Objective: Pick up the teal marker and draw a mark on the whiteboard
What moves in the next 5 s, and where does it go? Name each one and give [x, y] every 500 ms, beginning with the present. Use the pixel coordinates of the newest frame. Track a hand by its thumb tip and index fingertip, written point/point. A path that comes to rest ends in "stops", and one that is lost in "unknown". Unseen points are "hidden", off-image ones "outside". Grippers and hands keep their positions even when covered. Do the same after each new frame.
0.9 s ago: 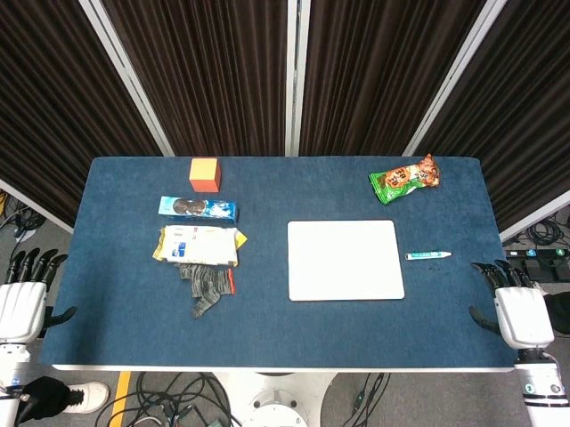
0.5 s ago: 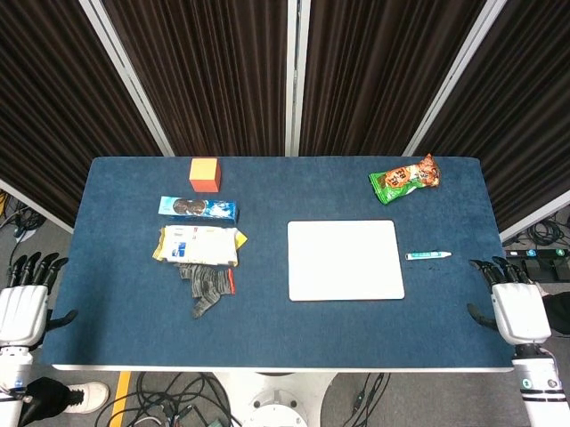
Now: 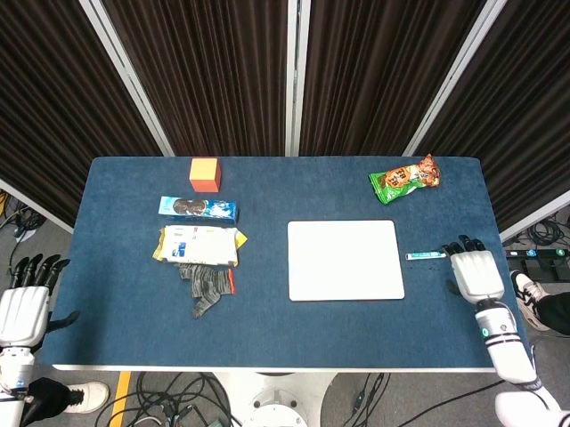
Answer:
teal marker: [428, 255] [428, 255] [428, 255] [428, 256] [427, 255] [406, 251] [362, 244] [331, 238] [318, 246] [313, 254] [319, 247]
left robot hand: [79, 312]/[69, 260] [77, 315]/[66, 262] [75, 315]/[63, 262] [74, 315]/[63, 262] [74, 315]/[62, 262] [74, 315]/[63, 262] [74, 315]/[62, 263] [73, 317]/[60, 265] stops
right robot hand: [447, 281]/[443, 246] [422, 258]/[417, 240] [417, 257]/[411, 241] [417, 257]/[411, 242] [417, 257]/[410, 242] [396, 253]/[392, 241] [353, 244]/[352, 234] [323, 235]/[324, 225] [311, 244]/[311, 234] [304, 253]/[304, 243] [310, 246]/[310, 236]

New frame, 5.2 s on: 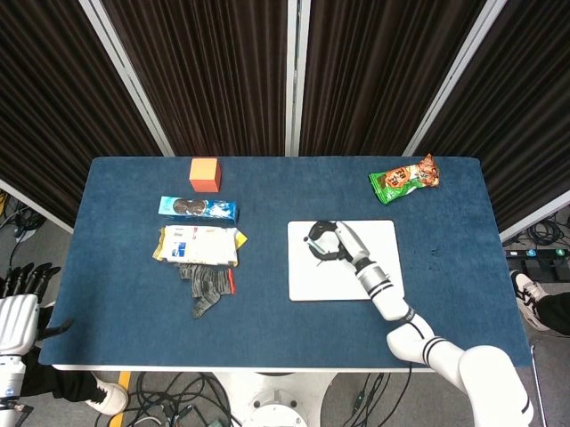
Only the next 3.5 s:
teal marker: [317, 248] [330, 262] [372, 253] [407, 251] [403, 250] [385, 247] [377, 239] [362, 224]
left robot hand: [73, 320]/[61, 268] [75, 320]/[62, 268] [79, 318]/[67, 266] [84, 319]/[73, 265] [84, 321]/[73, 267] [82, 321]/[72, 267] [83, 319]/[72, 265] [84, 315]/[72, 262]
right robot hand: [309, 246]/[309, 237] [322, 262]/[322, 252] [361, 257]/[358, 247] [394, 257]/[389, 246] [390, 258]/[383, 243] [377, 257]/[368, 242] [405, 261]/[396, 242] [464, 273]/[457, 246]

